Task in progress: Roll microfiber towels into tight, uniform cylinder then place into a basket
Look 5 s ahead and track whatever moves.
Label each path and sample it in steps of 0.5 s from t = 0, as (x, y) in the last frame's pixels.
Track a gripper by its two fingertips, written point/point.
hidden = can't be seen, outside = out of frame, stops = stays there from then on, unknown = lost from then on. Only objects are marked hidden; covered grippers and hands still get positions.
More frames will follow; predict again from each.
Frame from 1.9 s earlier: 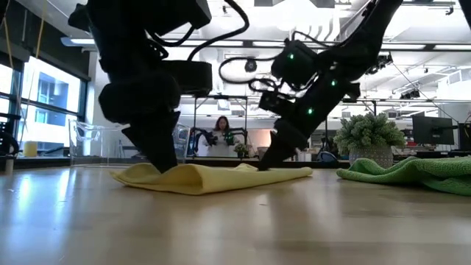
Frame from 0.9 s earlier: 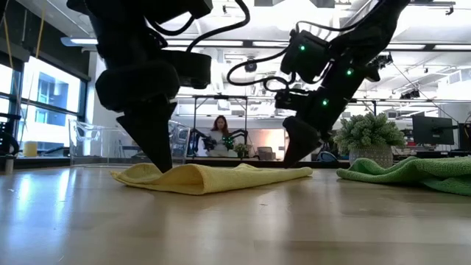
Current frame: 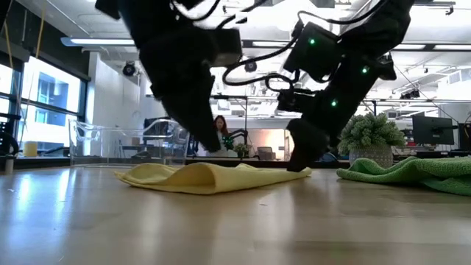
yellow microfiber towel: (210, 178) (230, 177) (238, 176) (238, 176) (238, 176) (239, 176) (266, 177) stops
left gripper: (213, 152)/(219, 150) (189, 144)/(194, 142) (161, 136)/(169, 135) (173, 116)/(177, 113) (202, 129)/(206, 126) (217, 163)/(223, 158) (263, 107)/(269, 98) (229, 149)/(237, 144) (212, 162)/(226, 152) (211, 155)/(226, 143) (194, 168)/(211, 155)
right gripper: (294, 172)/(288, 170) (300, 152)/(297, 150) (311, 116)/(307, 113) (322, 116)/(319, 114) (284, 153)/(280, 150) (280, 171)/(274, 168) (302, 162)/(293, 158) (354, 144)/(340, 141) (347, 112)/(336, 106) (337, 108)/(322, 107) (325, 130)/(312, 127)

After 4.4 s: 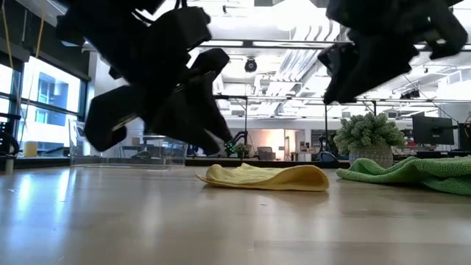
left gripper: (216, 152)/(230, 140) (192, 167)/(210, 155) (199, 170)/(216, 156) (207, 173)/(223, 158) (209, 183)/(226, 168) (210, 185)/(221, 175) (210, 185)/(217, 178) stops
right gripper: (341, 103)/(325, 102) (322, 128)/(311, 125) (334, 137)/(320, 137) (346, 145)/(329, 148) (354, 152)/(334, 151) (355, 184)/(328, 170) (346, 193)/(317, 174) (346, 190)/(318, 174) (349, 187)/(323, 174) (341, 190)/(323, 176) (334, 192)/(327, 180)

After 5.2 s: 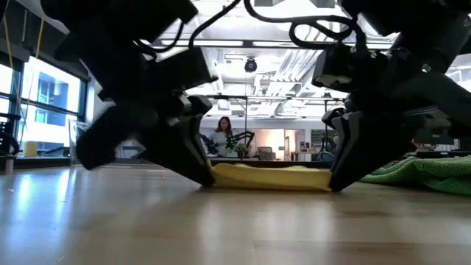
yellow microfiber towel: (270, 177) (257, 174) (255, 169) (246, 169) (237, 166) (229, 164) (225, 168) (224, 167) (220, 172) (218, 170) (216, 168)
left gripper: (208, 186)/(214, 181) (203, 177)/(209, 172) (205, 172)/(210, 166) (195, 173)/(199, 168) (197, 169)/(201, 163) (192, 165)/(196, 160) (180, 178)/(184, 173) (179, 177)/(183, 173) (179, 177)/(183, 173) (176, 166)/(181, 160) (173, 154)/(179, 147)
right gripper: (334, 191)/(330, 181) (319, 174)/(315, 169) (313, 168)/(309, 162) (302, 170)/(297, 165) (291, 167)/(287, 163) (280, 166)/(276, 162) (277, 166)/(273, 160) (283, 160)/(279, 153) (256, 172)/(252, 166) (256, 174)/(252, 169) (256, 176)/(252, 171)

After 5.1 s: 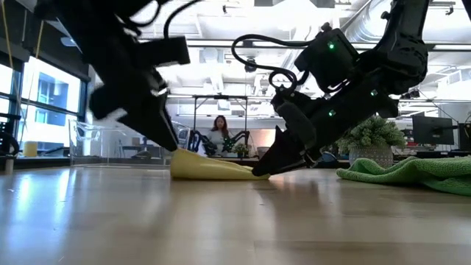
yellow microfiber towel: (216, 168) (218, 170) (219, 172) (224, 172) (231, 172) (228, 174) (228, 174) (222, 175) stops
left gripper: (172, 152)/(178, 144) (182, 163)/(189, 151) (186, 179)/(192, 168) (190, 181)/(195, 173) (194, 181)/(199, 174) (194, 181)/(199, 174) (198, 181)/(202, 175) (179, 179)/(183, 174) (179, 170)/(181, 165) (184, 171)/(186, 166) (184, 180)/(187, 175)
right gripper: (256, 176)/(252, 172) (256, 176)/(252, 172) (256, 176)/(252, 172) (261, 163)/(255, 157) (269, 142)/(258, 134) (267, 181)/(261, 171) (266, 180)/(263, 174) (269, 174)/(265, 169) (273, 174)/(269, 169) (272, 178)/(268, 173) (266, 180)/(262, 174)

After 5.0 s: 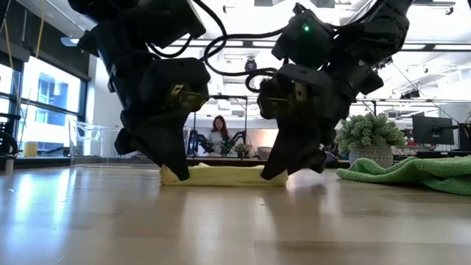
yellow microfiber towel: (224, 176) (224, 175) (224, 173) (224, 172) (224, 173) (223, 175) (223, 174) (223, 172) (225, 172) (229, 173) (236, 174)
left gripper: (184, 180)/(187, 175) (183, 180)/(187, 175) (183, 180)/(186, 175) (183, 180)/(186, 175) (183, 180)/(186, 175) (185, 180)/(189, 175) (183, 169)/(187, 164) (168, 147)/(179, 145) (175, 156)/(188, 150) (195, 176)/(203, 167) (205, 181)/(210, 175)
right gripper: (266, 180)/(262, 174) (267, 178)/(260, 171) (268, 177)/(258, 167) (263, 168)/(251, 158) (262, 168)/(251, 158) (266, 180)/(258, 169) (268, 185)/(263, 172) (266, 183)/(262, 175) (264, 181)/(261, 176) (270, 177)/(266, 172) (286, 167)/(280, 163)

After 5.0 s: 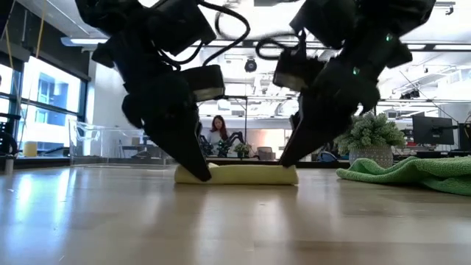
yellow microfiber towel: (236, 174) (233, 174) (230, 174) (227, 174) (228, 174) (227, 170) (225, 166) stops
left gripper: (205, 181)/(210, 175) (200, 180)/(202, 174) (199, 180)/(201, 173) (199, 180)/(202, 173) (205, 177)/(208, 171) (201, 161)/(207, 154) (197, 144)/(207, 137) (195, 169)/(193, 151) (179, 164)/(178, 149) (169, 144)/(177, 138) (197, 156)/(204, 147)
right gripper: (286, 167)/(280, 163) (317, 152)/(297, 151) (304, 180)/(284, 163) (288, 178)/(274, 162) (283, 188)/(274, 172) (279, 185)/(273, 173) (276, 182)/(272, 175) stops

